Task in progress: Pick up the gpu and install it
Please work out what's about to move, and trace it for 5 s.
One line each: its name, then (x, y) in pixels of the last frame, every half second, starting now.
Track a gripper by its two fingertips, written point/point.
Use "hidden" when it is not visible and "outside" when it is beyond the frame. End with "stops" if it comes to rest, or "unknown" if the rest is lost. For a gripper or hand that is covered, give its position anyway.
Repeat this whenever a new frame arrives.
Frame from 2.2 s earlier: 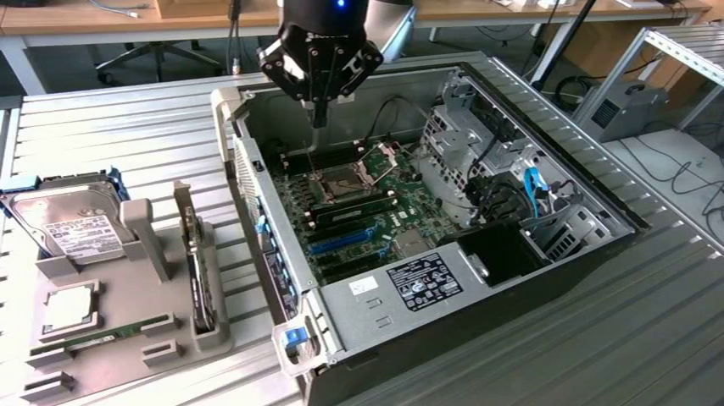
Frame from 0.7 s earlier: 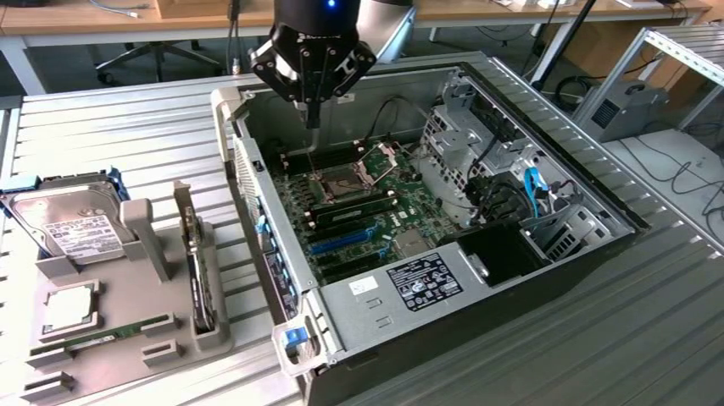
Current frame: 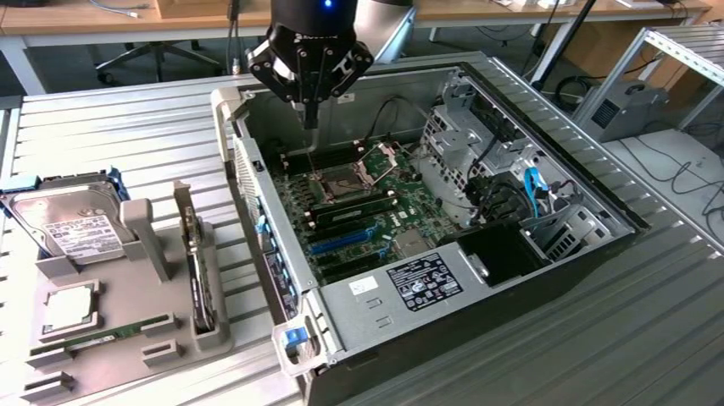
gripper: (375, 121)/(374, 121) (373, 121)/(373, 121) (372, 121)/(371, 121) (370, 121)/(369, 121) (368, 121)/(367, 121) (366, 121)/(366, 121) (365, 122)/(364, 122) (363, 122)/(363, 122) stops

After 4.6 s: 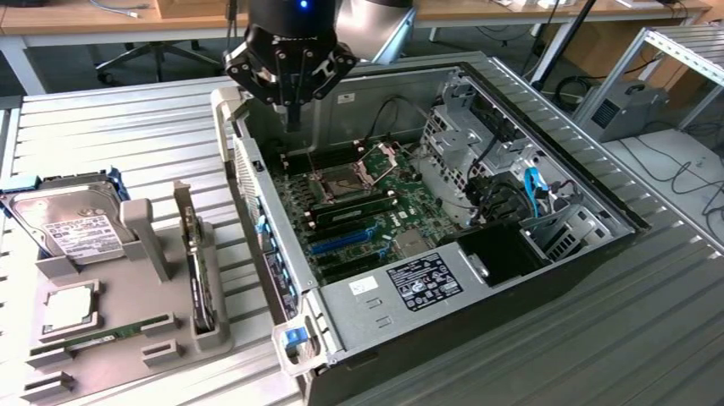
gripper: (359, 122)/(359, 122) (357, 122)/(357, 122) (356, 122)/(355, 122) (353, 123)/(352, 123) (350, 123)/(350, 123) (348, 123)/(348, 123) (346, 123)/(346, 123) (344, 123)/(344, 123) (342, 124)/(341, 124) stops

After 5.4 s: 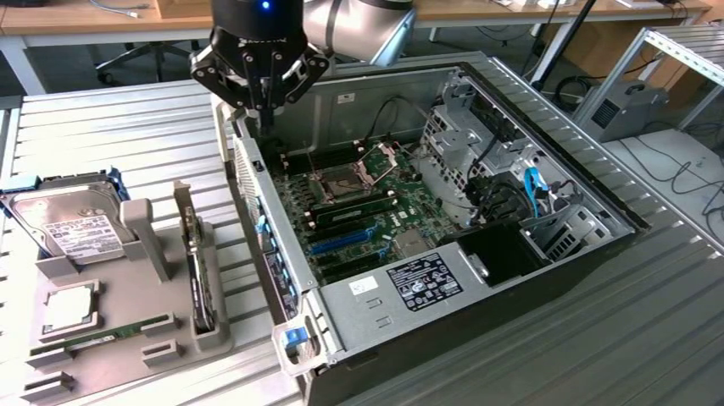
gripper: (336, 124)/(336, 124) (333, 124)/(333, 124) (330, 125)/(330, 125) (328, 125)/(327, 125) (325, 125)/(325, 125) (323, 125)/(322, 125) (320, 126)/(320, 126) (317, 126)/(316, 126) (315, 126)/(314, 126) stops

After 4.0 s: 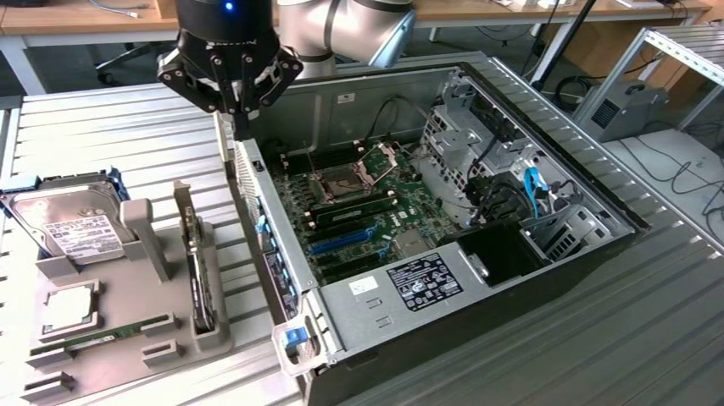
gripper: (315, 126)/(314, 126) (312, 126)/(312, 126) (309, 127)/(308, 127) (306, 127)/(306, 127) (304, 127)/(304, 127) (302, 127)/(301, 127) (299, 127)/(299, 128) (296, 128)/(296, 128) (294, 128)/(293, 128) stops

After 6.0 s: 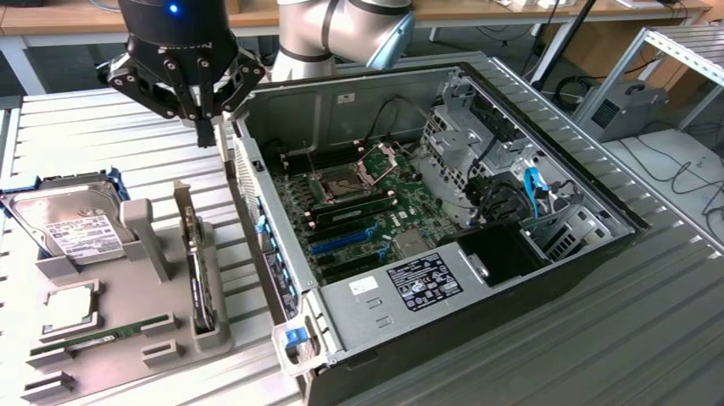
gripper: (283, 129)/(283, 129) (280, 129)/(280, 129) (278, 130)/(278, 130) (276, 130)/(275, 130) (273, 130)/(273, 130) (271, 130)/(271, 130) (269, 131)/(268, 131) (264, 131)/(263, 131) (261, 132)/(261, 132) stops

